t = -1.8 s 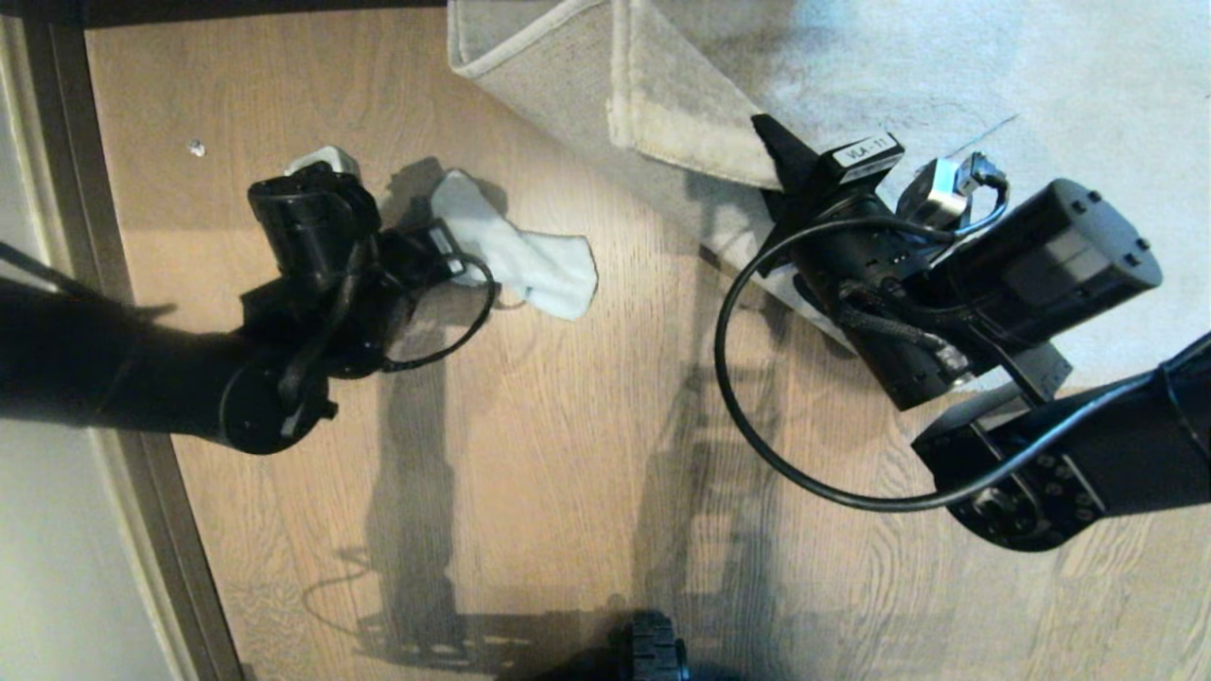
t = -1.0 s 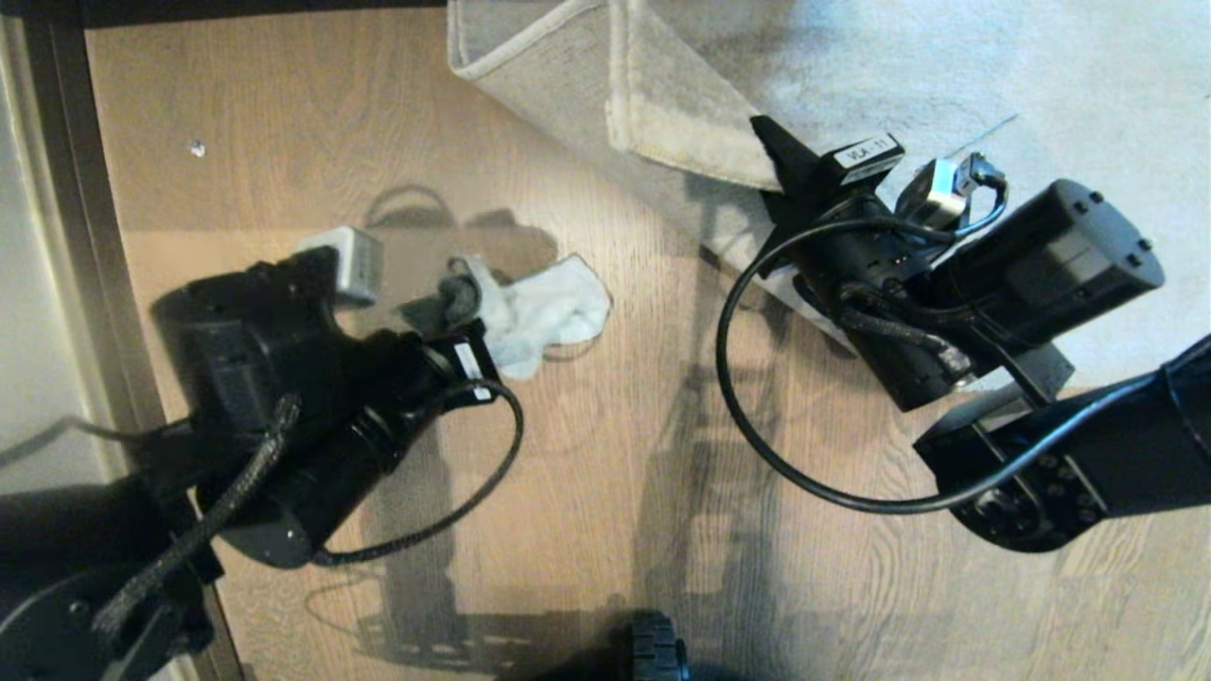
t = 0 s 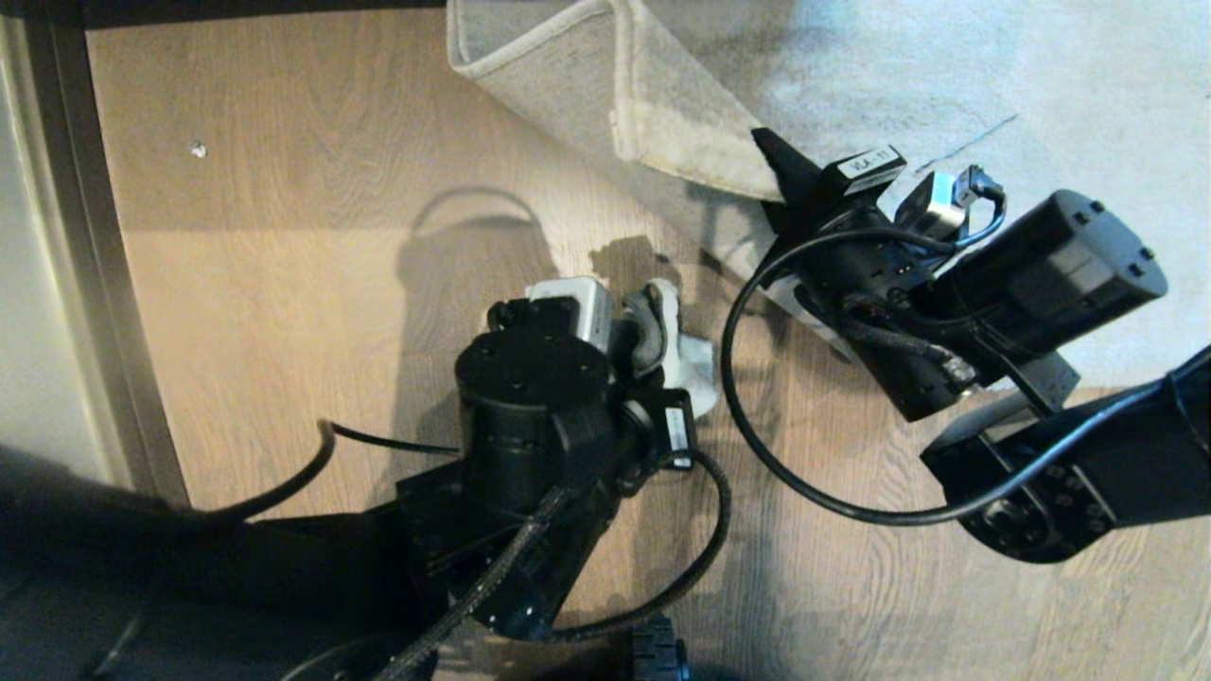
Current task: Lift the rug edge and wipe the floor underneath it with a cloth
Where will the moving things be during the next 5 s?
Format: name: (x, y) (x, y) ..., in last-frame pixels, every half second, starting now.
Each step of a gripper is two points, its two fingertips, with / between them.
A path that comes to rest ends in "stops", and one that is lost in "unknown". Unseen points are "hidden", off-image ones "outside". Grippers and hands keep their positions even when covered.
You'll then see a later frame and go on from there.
light grey cloth: (666, 354) (631, 308) (573, 227) (494, 192) (492, 295) (526, 321) (560, 348) (591, 356) (592, 336) (577, 312) (547, 254)
robot's left gripper: (662, 372)/(666, 372) (578, 301)/(581, 300) (494, 207)/(497, 205) (411, 184)/(415, 183) (440, 314)/(444, 313) (498, 425)/(502, 425) (535, 421)/(539, 421) (586, 375)/(590, 375) (580, 339)/(583, 339) (550, 271)/(553, 270) (506, 199)/(509, 198)
robot's right gripper: (768, 137)/(764, 147) (788, 125)/(783, 135) (792, 122)/(787, 132) (791, 119)/(786, 129) (788, 121)/(783, 131) (784, 126)/(779, 136) stops

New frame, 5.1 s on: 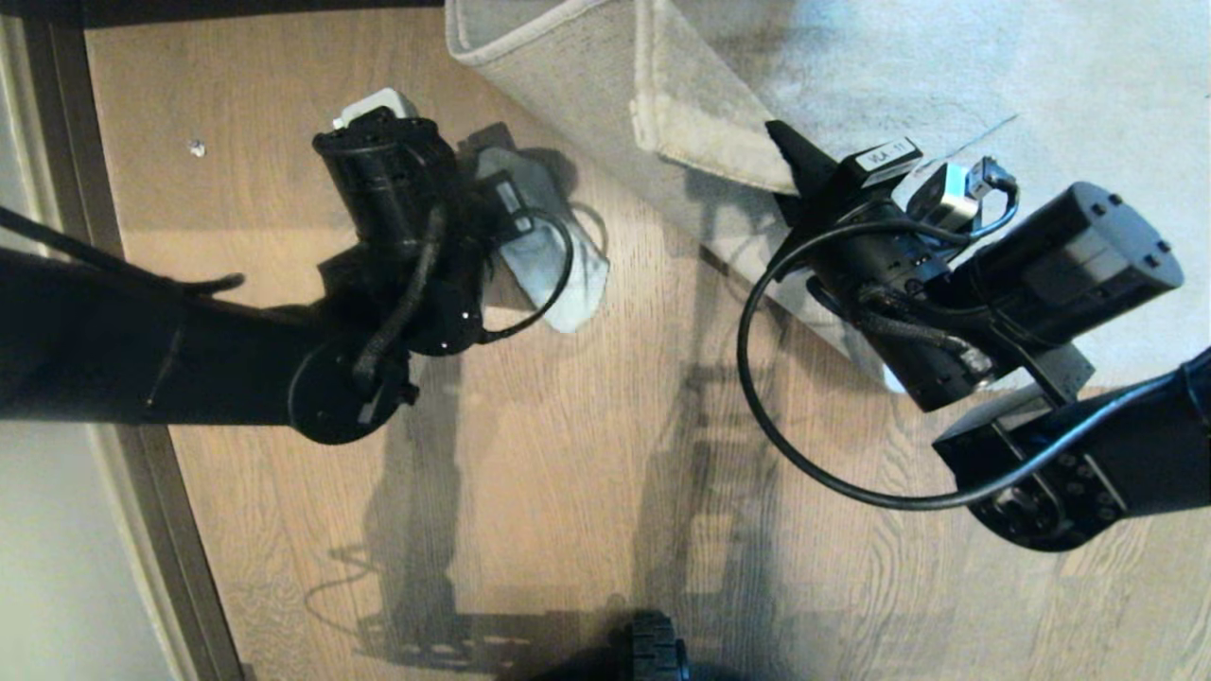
light grey cloth: (539, 238) (450, 185) (397, 204) (462, 308) (577, 383) (615, 346) (576, 289) (457, 241) (337, 193) (228, 250) (151, 352)
robot's left gripper: (482, 190)/(485, 188) (375, 156)/(378, 154) (319, 197)/(323, 195) (420, 339)/(424, 338) (566, 406)/(570, 406) (601, 362)/(605, 362) (532, 275)/(535, 274) (413, 212)/(417, 211) (259, 202)/(263, 200) (142, 259)/(146, 257) (75, 376)/(80, 374)

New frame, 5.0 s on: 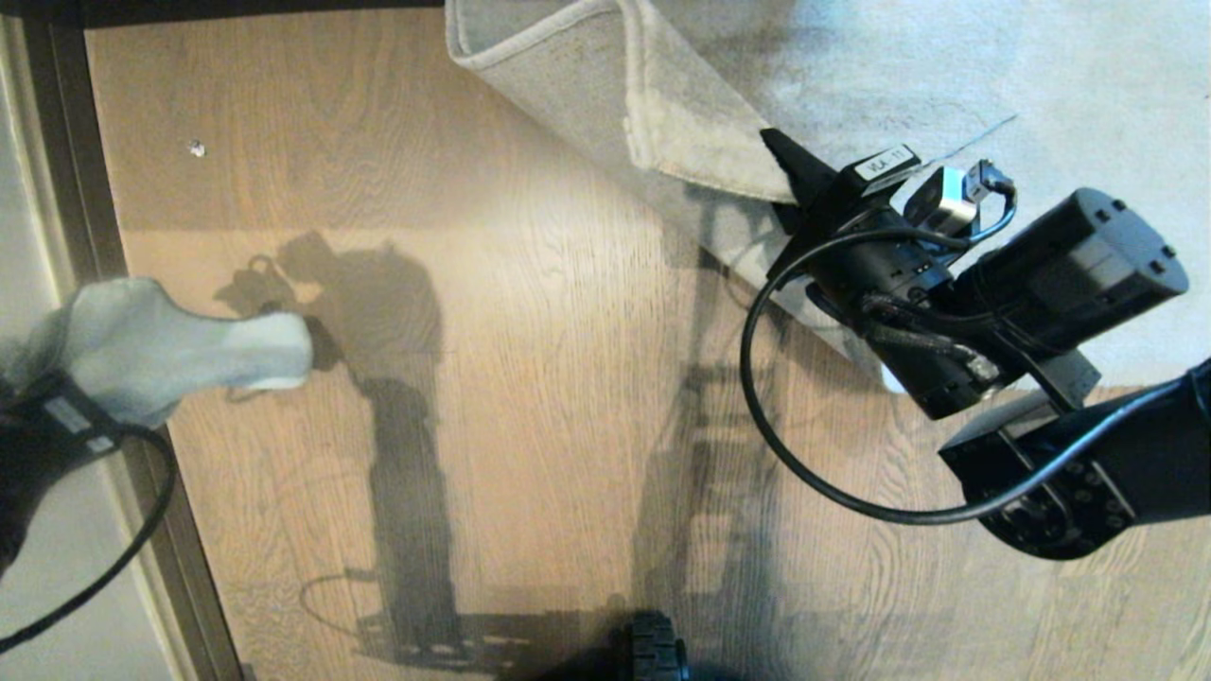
light grey cloth: (151, 352) (137, 454) (163, 519) (210, 566) (256, 613) (248, 621) (220, 613) stops
robot's left gripper: (75, 376)/(80, 374) (24, 501)/(29, 498) (19, 620)/(25, 619) outside outside outside outside stops
robot's right gripper: (776, 137)/(772, 147) (776, 140)/(771, 150) (775, 141)/(770, 151) (769, 147)/(764, 157) (770, 151)/(766, 160) (769, 150)/(764, 160) (766, 148)/(762, 158) (748, 155)/(744, 165) (739, 146)/(735, 157) (743, 139)/(732, 163) (730, 155)/(702, 230)

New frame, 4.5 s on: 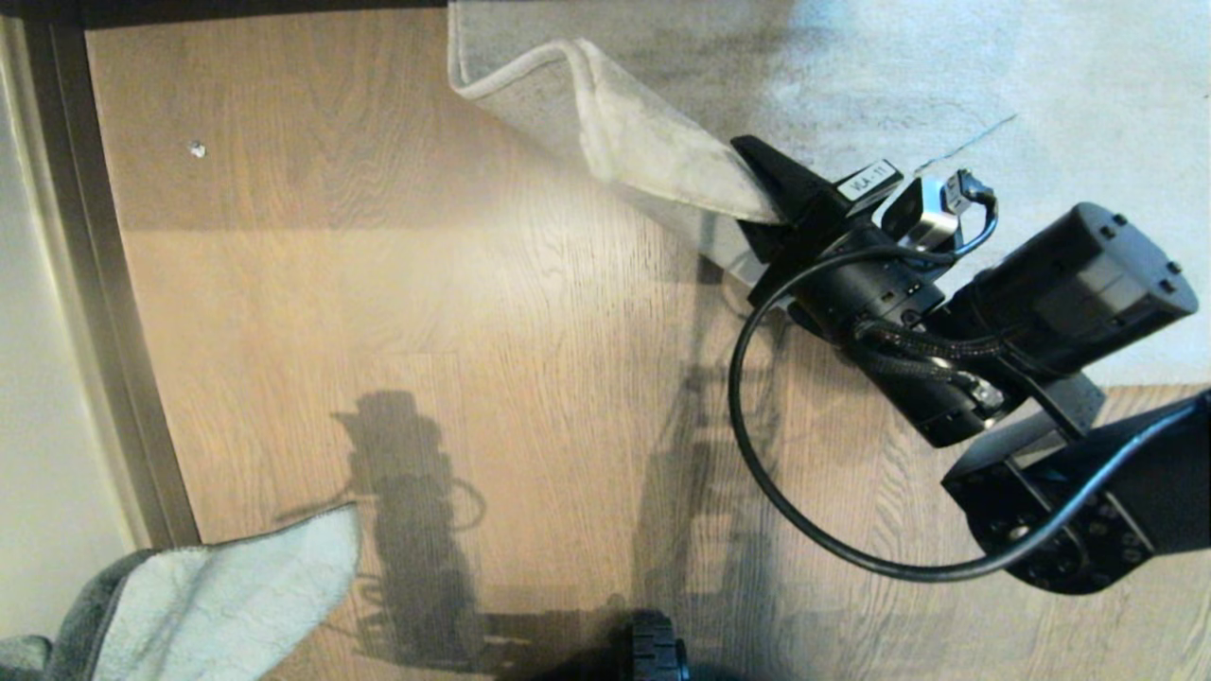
robot's right gripper: (744, 137)/(731, 166) (725, 160)/(698, 237) (687, 214)/(667, 301) (645, 305)/(645, 381) (626, 348)/(636, 417) (626, 373)/(637, 418) (645, 393)/(646, 395) (658, 409)/(658, 410) (658, 407)/(658, 408) (666, 417)/(666, 418) (674, 395)/(675, 396)

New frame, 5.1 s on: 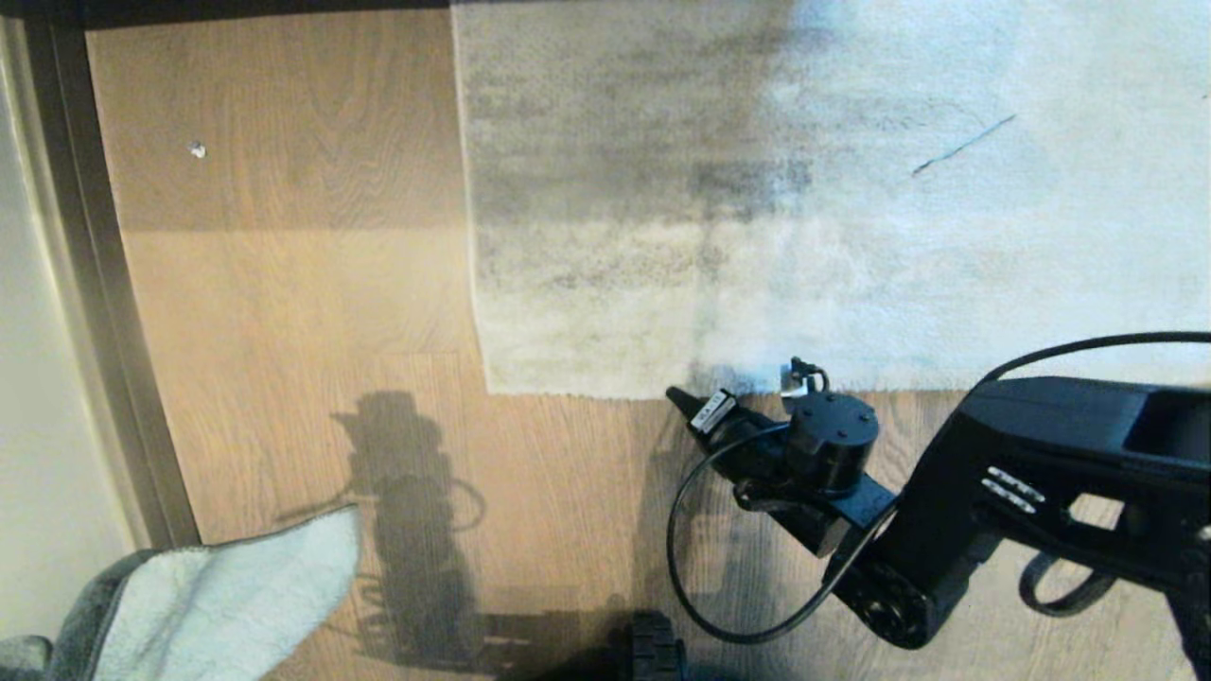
robot's right gripper: (674, 387)/(675, 388) (679, 394)/(680, 395) (690, 375)/(691, 376) (692, 400)/(693, 401) (689, 386)/(690, 387) (697, 384)/(697, 385) (691, 434)/(691, 435) (733, 516)/(734, 516) (822, 529)/(823, 529) (906, 464)/(908, 464) (989, 425)/(991, 425)

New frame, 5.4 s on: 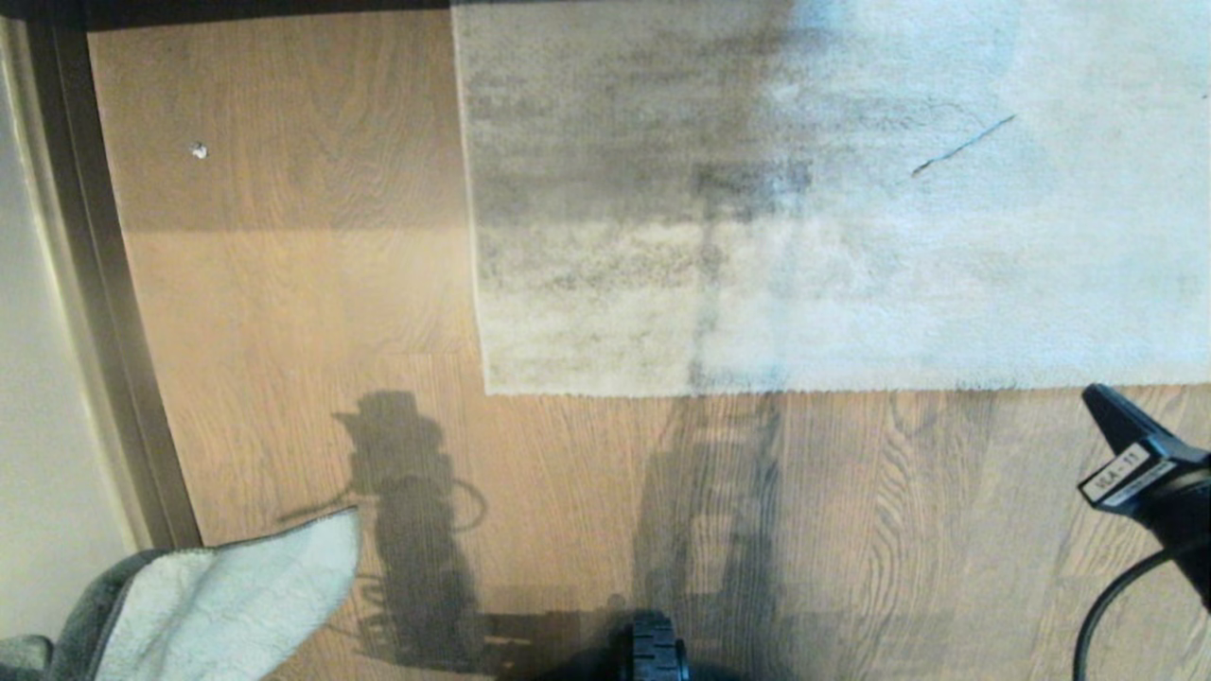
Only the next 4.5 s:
robot's right gripper: (1096, 392)/(1098, 393) outside outside outside outside outside outside outside outside outside

